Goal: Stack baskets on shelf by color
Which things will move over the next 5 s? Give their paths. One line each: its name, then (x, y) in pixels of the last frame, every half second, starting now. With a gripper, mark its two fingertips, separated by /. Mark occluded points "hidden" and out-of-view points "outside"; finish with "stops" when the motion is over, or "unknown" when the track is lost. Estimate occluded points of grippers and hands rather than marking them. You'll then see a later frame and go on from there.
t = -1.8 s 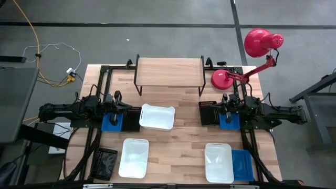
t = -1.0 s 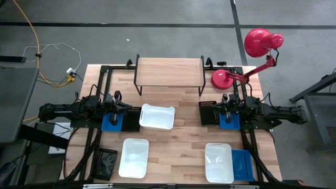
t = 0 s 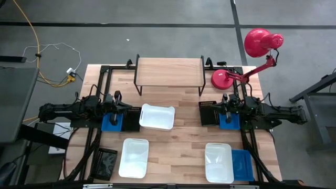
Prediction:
robot's left gripper: (132, 108)/(132, 108) (132, 108)/(132, 108) (132, 108)/(132, 108) (132, 108)/(132, 108) (124, 97)/(124, 97) (127, 94)/(127, 94) (142, 102)/(142, 102) (141, 101)/(141, 101) (140, 99)/(140, 99) (144, 105)/(145, 106) (141, 105)/(146, 107)
robot's right gripper: (210, 107)/(210, 107) (210, 107)/(210, 107) (210, 107)/(210, 107) (210, 107)/(210, 107) (223, 83)/(223, 83) (230, 79)/(230, 79) (221, 81)/(221, 81) (219, 80)/(219, 80) (212, 84)/(212, 84) (209, 88)/(209, 88) (208, 87)/(208, 87)

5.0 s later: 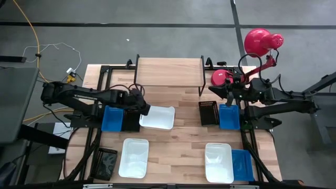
white plastic basket: (157, 117) (157, 117) (159, 114) (158, 89) (148, 57) (148, 60) (150, 69) (151, 72) (152, 76) stops
robot's left gripper: (141, 105)/(146, 107) (144, 106)/(149, 108) (146, 106)/(146, 106) (151, 89)/(151, 89) (131, 66)/(131, 66) (136, 77)/(136, 77) (134, 82)/(134, 82) (133, 82)/(133, 82) (132, 82)/(133, 80) (133, 80)/(135, 77) (133, 81)/(136, 78)

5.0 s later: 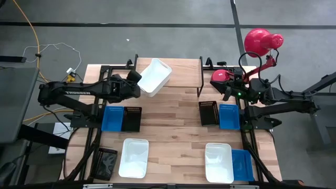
white plastic basket: (153, 77) (153, 77) (153, 77) (153, 77) (150, 75) (147, 72) stops
robot's left gripper: (133, 81)/(136, 78) (128, 77)/(131, 74) (126, 65)/(127, 67) (126, 77)/(126, 77) (127, 84)/(127, 84) (128, 86)/(128, 86) (144, 100)/(144, 100) (150, 95)/(150, 95) (150, 86)/(150, 86) (150, 94)/(150, 94) (142, 94)/(142, 94)
robot's right gripper: (210, 81)/(210, 81) (209, 82)/(209, 82) (187, 92)/(187, 92) (172, 88)/(172, 88) (163, 75)/(163, 75) (167, 58)/(167, 58) (186, 73)/(186, 73) (198, 85)/(198, 85) (198, 89)/(198, 89) (200, 115)/(200, 113) (220, 150)/(221, 143)

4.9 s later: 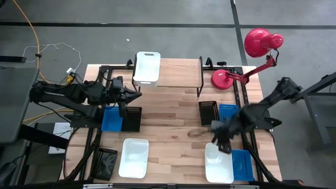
white plastic basket: (219, 163) (219, 163) (219, 163) (197, 133) (169, 96) (146, 64) (148, 64) (148, 63) (144, 61) (146, 61) (147, 61)
robot's left gripper: (142, 94)/(142, 94) (142, 94)/(142, 94) (140, 92)/(140, 92) (122, 75)/(122, 75) (117, 75)/(117, 75) (118, 75)/(118, 75) (120, 74)/(120, 74) (120, 72)/(120, 72) (120, 70)/(120, 70) (120, 63)/(120, 63) (128, 49)/(133, 54)
robot's right gripper: (217, 146)/(218, 140) (219, 149)/(220, 141) (217, 150)/(218, 144) (201, 135)/(201, 135) (166, 69)/(166, 69) (156, 46)/(156, 46) (159, 48)/(159, 48) (158, 49)/(159, 48) (157, 51)/(160, 46) (163, 48)/(166, 42) (176, 57)/(179, 51)

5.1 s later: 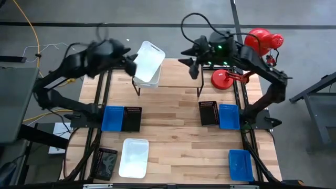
white plastic basket: (148, 61) (146, 61) (145, 60) (148, 62) (148, 62) (147, 62) (146, 62) (144, 62) (145, 64) (146, 66) (146, 68)
robot's left gripper: (131, 49)/(138, 54) (137, 52)/(144, 56) (137, 52)/(144, 57) (135, 52)/(142, 57) (135, 55)/(142, 59) (137, 55)/(137, 55) (137, 52)/(137, 52) (136, 61)/(136, 61) (136, 62)/(136, 62) (135, 63)/(137, 63) (134, 57)/(139, 59)
robot's right gripper: (179, 60)/(181, 55) (190, 76)/(192, 70) stops

